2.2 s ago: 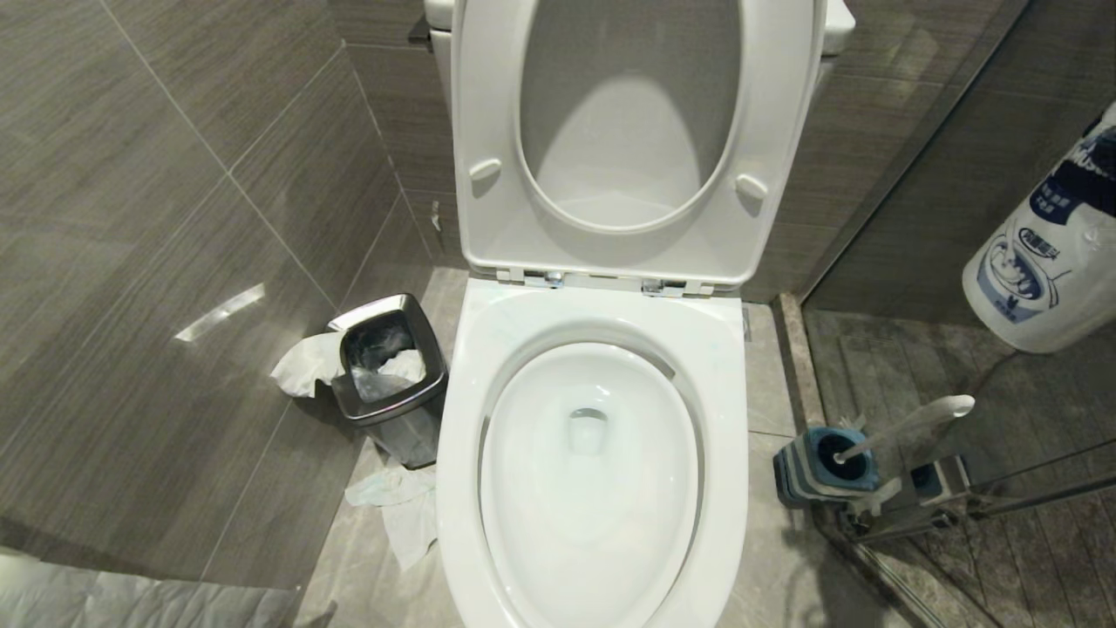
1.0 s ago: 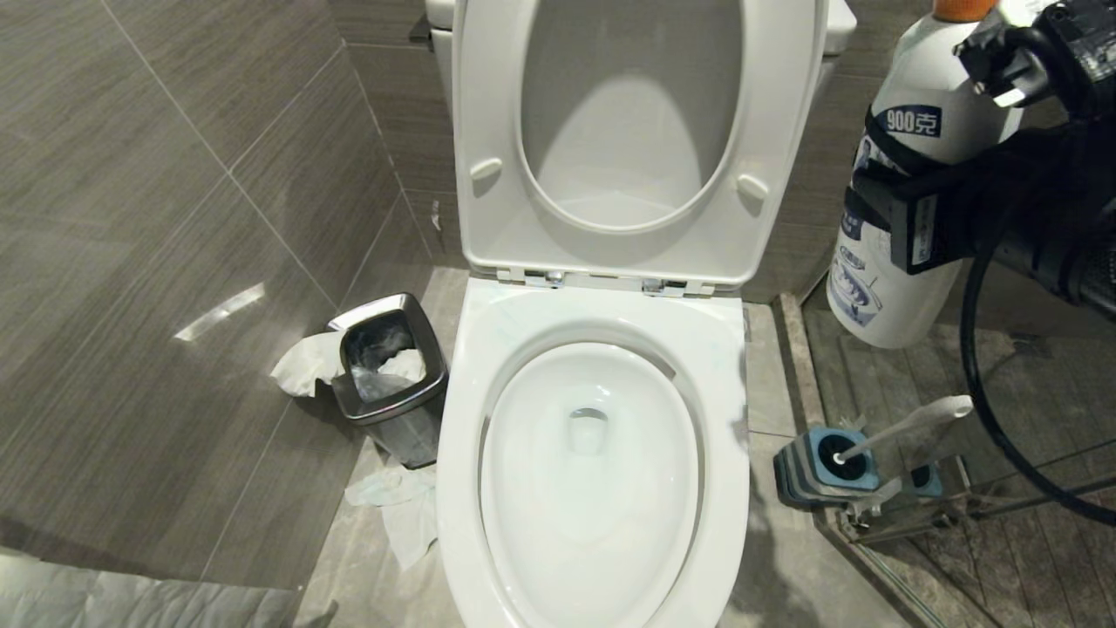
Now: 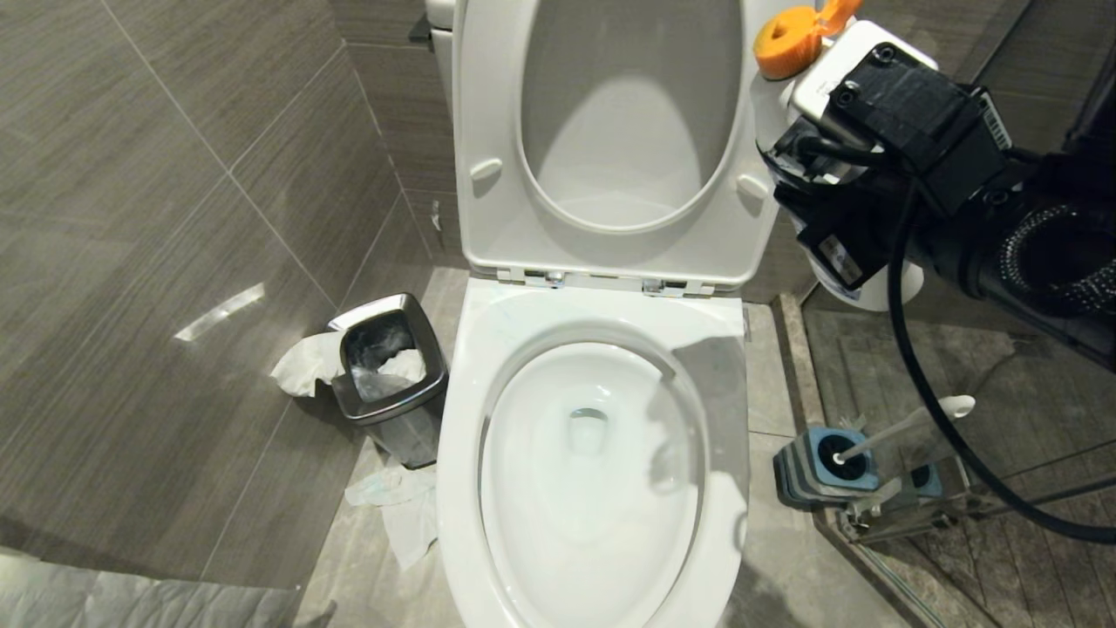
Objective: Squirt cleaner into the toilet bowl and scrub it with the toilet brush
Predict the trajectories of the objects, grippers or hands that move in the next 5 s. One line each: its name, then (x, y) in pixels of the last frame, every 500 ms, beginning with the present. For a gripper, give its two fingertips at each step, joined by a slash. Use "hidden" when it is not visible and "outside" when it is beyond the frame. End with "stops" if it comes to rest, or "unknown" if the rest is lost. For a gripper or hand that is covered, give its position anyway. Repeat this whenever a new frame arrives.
white cleaner bottle with orange cap: (839, 176) (836, 184) (834, 189) (842, 183) (852, 178) (849, 169) (846, 148) (848, 128) (847, 106) (839, 93) (826, 98)
robot's right gripper: (788, 185)/(845, 131) (786, 196)/(832, 134) (794, 201)/(826, 134) (804, 207)/(822, 139) (807, 198)/(817, 131) (803, 194)/(809, 127) (796, 180)/(797, 112) (796, 167)/(793, 99) (797, 139)/(790, 67) (786, 134)/(780, 60) (775, 133)/(771, 57)

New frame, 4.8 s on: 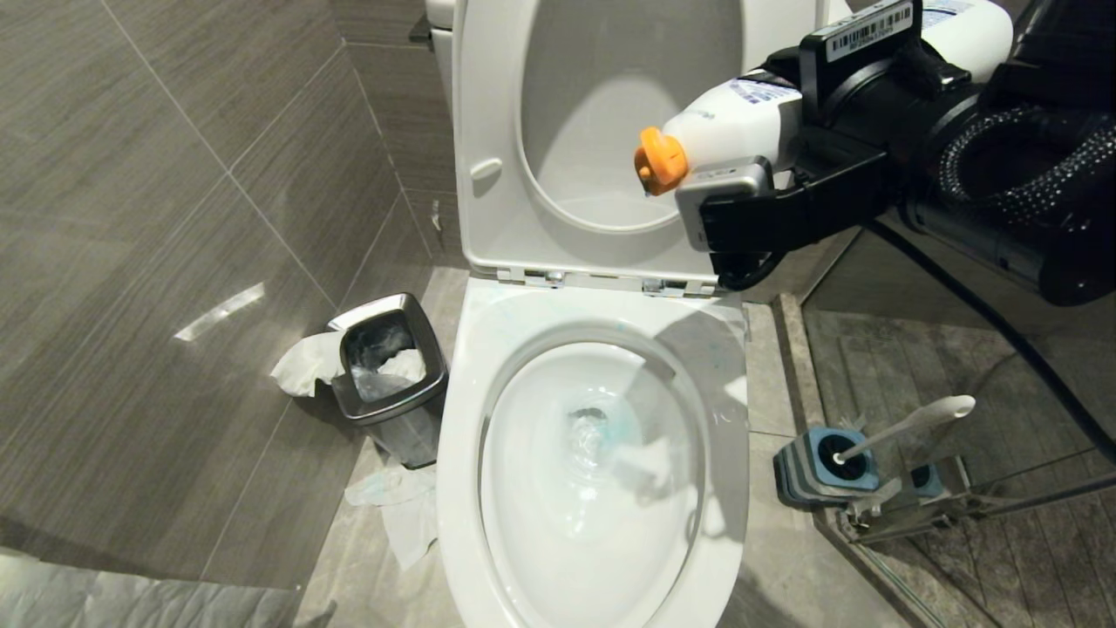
white cleaner bottle with orange cap: (834, 91) (815, 109) (802, 127) (789, 136) (783, 126) (858, 135) (916, 185) (907, 234) (863, 248) (812, 264) (787, 291)
robot's right gripper: (783, 131)/(777, 57) (766, 141)/(772, 64) (769, 150)/(804, 75) (739, 148)/(796, 92) (734, 125)/(801, 95) (823, 131)/(889, 111) (896, 170)/(957, 161) (889, 224)/(942, 220) (841, 222)/(884, 220) (794, 242)/(831, 241) (764, 277)/(797, 276)

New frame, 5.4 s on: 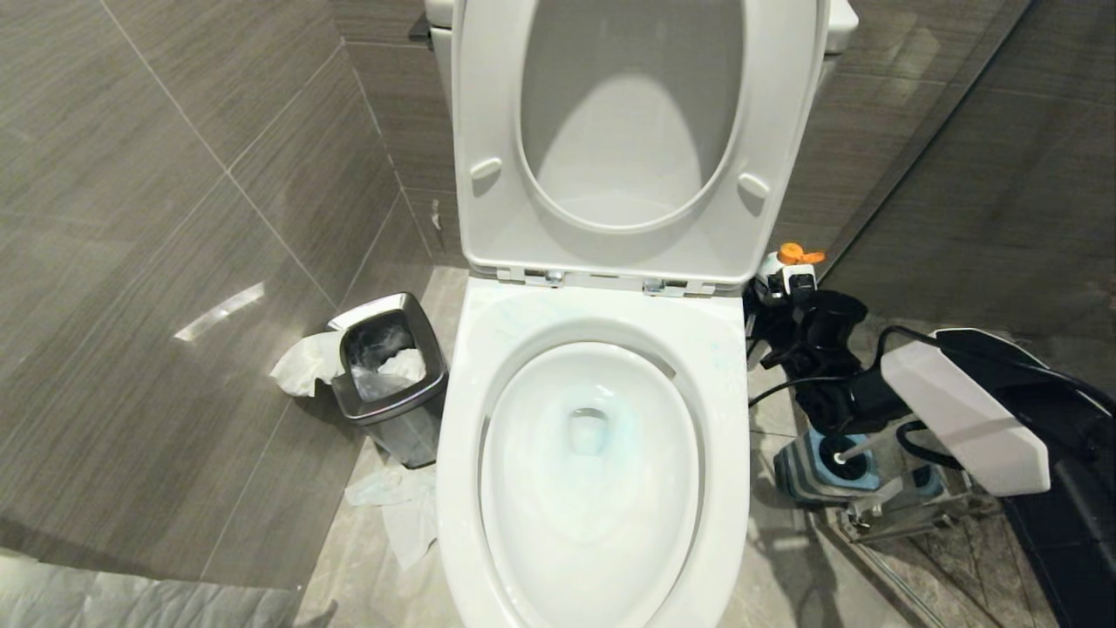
white cleaner bottle with orange cap: (767, 314) (756, 332) (750, 338) (746, 345) (749, 341) (751, 335) (754, 329) (764, 327) (772, 328) (768, 324) (764, 319)
toilet brush with white handle: (884, 440) (884, 440) (884, 440) (884, 440) (884, 440) (884, 440) (888, 438) (903, 428) (912, 422) (931, 413) (952, 403)
robot's right gripper: (748, 292)/(778, 291) (734, 310)/(763, 309) (726, 315)/(754, 314) (722, 319)/(750, 319) (724, 319)/(753, 319) (727, 307)/(756, 306) (728, 304)/(757, 303) (739, 312)/(769, 312) (762, 309)/(792, 309) (757, 316)/(787, 317) (742, 298)/(770, 298)

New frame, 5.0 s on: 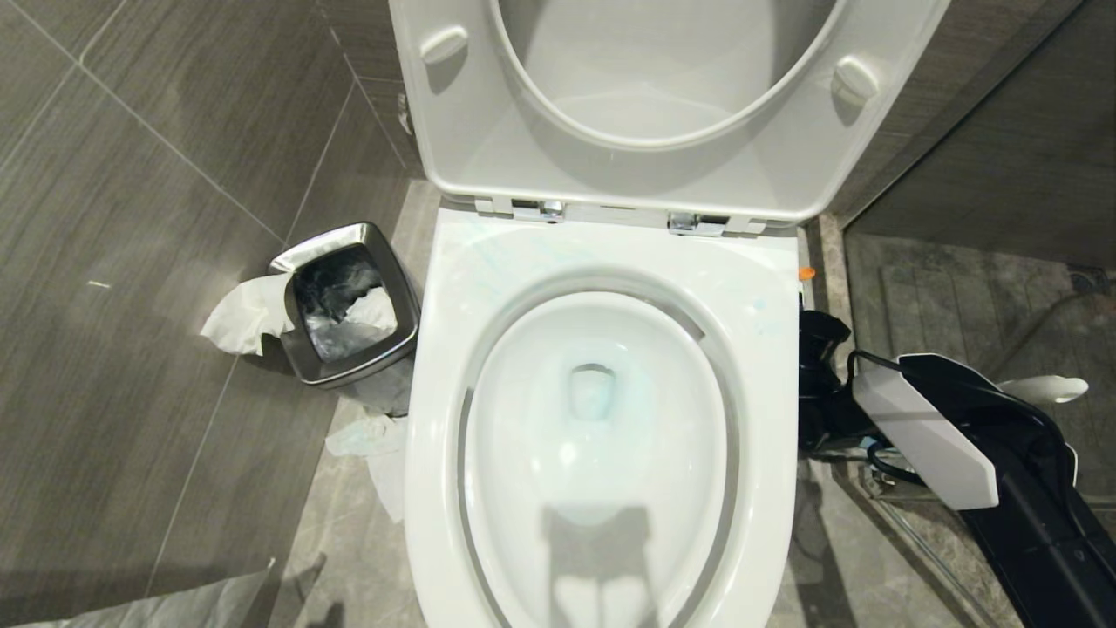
robot's right gripper: (742, 298)/(770, 298) (738, 291)/(766, 290) (737, 292)/(766, 291) (740, 289)/(769, 289) (738, 293)/(770, 292) (731, 289)/(779, 287) (736, 289)/(792, 286) (752, 299)/(815, 296) (794, 318)/(869, 314) (873, 307)/(947, 303) (1018, 290)/(1020, 290)

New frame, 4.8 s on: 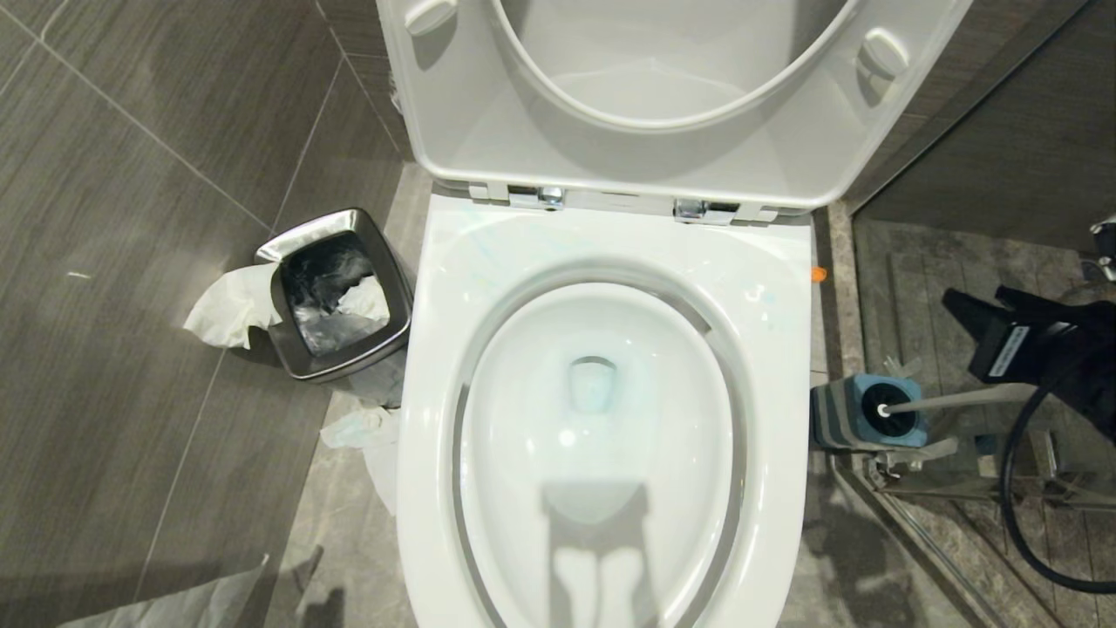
robot's right gripper: (951, 296)/(997, 295) (1081, 274)/(1083, 274) outside outside outside (1113, 581)/(1114, 581) (1101, 522)/(1103, 522) (1077, 503)/(1079, 503) (1056, 514)/(1058, 514) (1010, 515)/(1079, 520) (976, 459)/(1068, 467)

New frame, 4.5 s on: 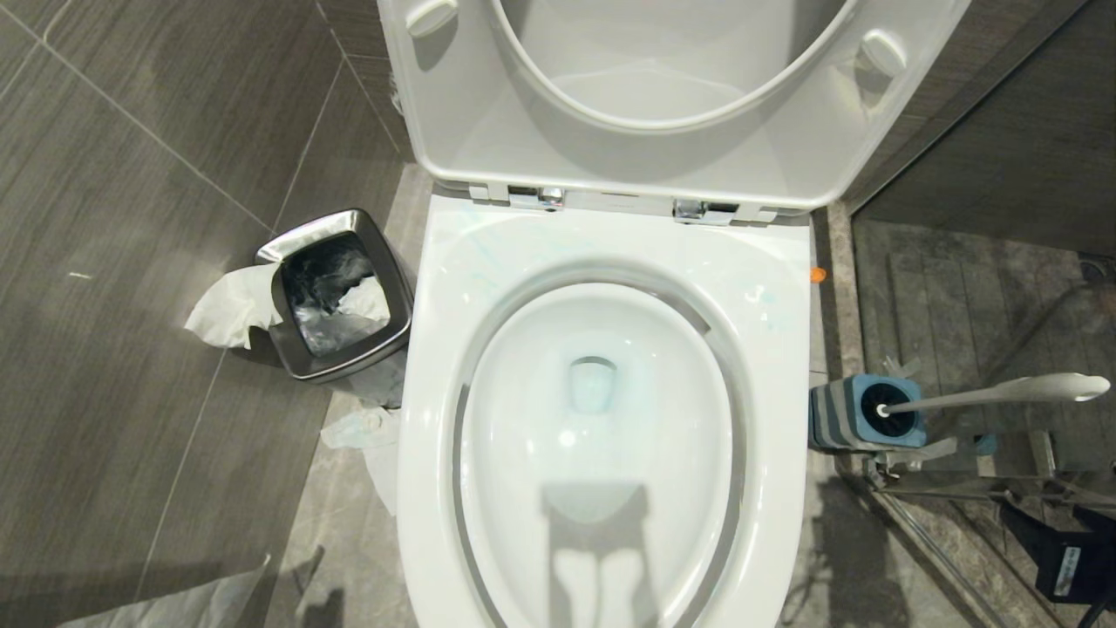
toilet brush with white handle: (968, 399) (968, 399) (968, 399) (968, 399) (968, 392) (967, 389) (965, 382) (966, 376) (977, 372) (987, 368) (1004, 348)
robot's right gripper: (1007, 513)/(1080, 518) (975, 455)/(1067, 464) (935, 427)/(1022, 432) (918, 407)/(1003, 405) (917, 383)/(1002, 381) (922, 379)/(996, 377) (955, 376)/(969, 376) (962, 375)/(973, 375) (981, 369)/(993, 369) (1009, 355)/(1022, 355) (1055, 334)/(1069, 335)

